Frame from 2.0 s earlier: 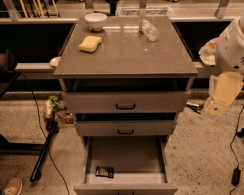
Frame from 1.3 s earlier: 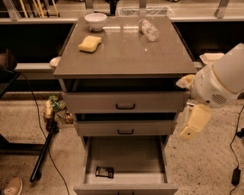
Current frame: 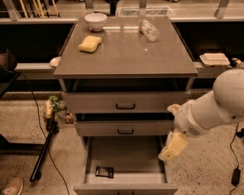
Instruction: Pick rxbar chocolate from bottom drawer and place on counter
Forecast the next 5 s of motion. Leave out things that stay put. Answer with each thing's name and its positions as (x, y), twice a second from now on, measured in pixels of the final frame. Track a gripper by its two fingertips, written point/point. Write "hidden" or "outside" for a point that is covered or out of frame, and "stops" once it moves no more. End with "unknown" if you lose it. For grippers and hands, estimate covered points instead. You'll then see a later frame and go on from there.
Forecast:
robot gripper: (168, 109)/(161, 158) (162, 120)/(152, 166) (159, 124)/(149, 169) (157, 130)/(147, 174) (148, 138)/(139, 179) (139, 144)/(131, 181) (131, 148)/(124, 182) (130, 148)/(123, 183) (123, 150)/(117, 183) (113, 152)/(109, 183) (108, 152)/(105, 182)

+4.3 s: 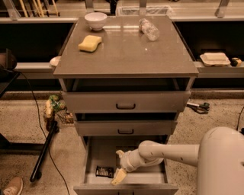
robot gripper: (117, 152)/(112, 184) (109, 152)/(106, 183) (107, 152)/(103, 181) (106, 151)/(101, 180) (105, 149)/(101, 177) (104, 149)/(99, 177) (102, 152)/(98, 180) (102, 154)/(98, 182) (103, 155)/(100, 182) (105, 157)/(101, 182) (107, 158)/(103, 182)

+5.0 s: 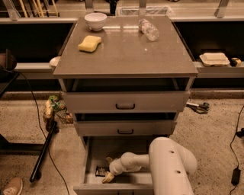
black rxbar chocolate bar: (104, 172) (105, 172) (106, 171) (108, 171) (108, 170) (109, 168) (111, 164) (112, 162) (113, 159) (113, 152) (113, 145)
robot gripper: (107, 158)/(103, 182) (105, 163)/(103, 177) (105, 165)/(104, 176) (106, 165)/(106, 176) (107, 164)/(106, 175) (107, 162)/(108, 173) (109, 158)/(110, 169) (110, 156)/(111, 168) (110, 153)/(112, 165) (110, 145)/(113, 158) (110, 138)/(114, 151)

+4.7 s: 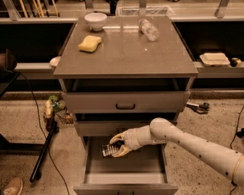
black rxbar chocolate bar: (112, 149) (113, 142) (114, 135) (115, 129) (117, 124) (126, 109) (133, 96) (137, 90) (143, 78) (148, 66) (149, 60)
robot gripper: (110, 143)/(113, 156) (110, 136)/(114, 149) (111, 129)/(115, 143) (111, 122)/(117, 137) (113, 117)/(119, 132) (122, 102)/(126, 117) (129, 89)/(132, 105) (133, 82)/(135, 98) (139, 70)/(140, 86) (144, 57)/(144, 73) (145, 51)/(144, 67)

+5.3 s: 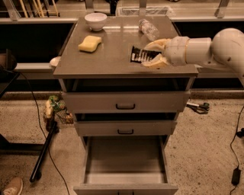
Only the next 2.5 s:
black rxbar chocolate bar: (146, 57) (146, 52) (147, 51) (145, 51) (143, 52) (141, 52)
robot gripper: (144, 48)/(142, 64) (145, 44)/(143, 58) (146, 43)/(143, 56) (145, 36)/(140, 55) (144, 29)/(138, 54) (144, 24)/(136, 54)

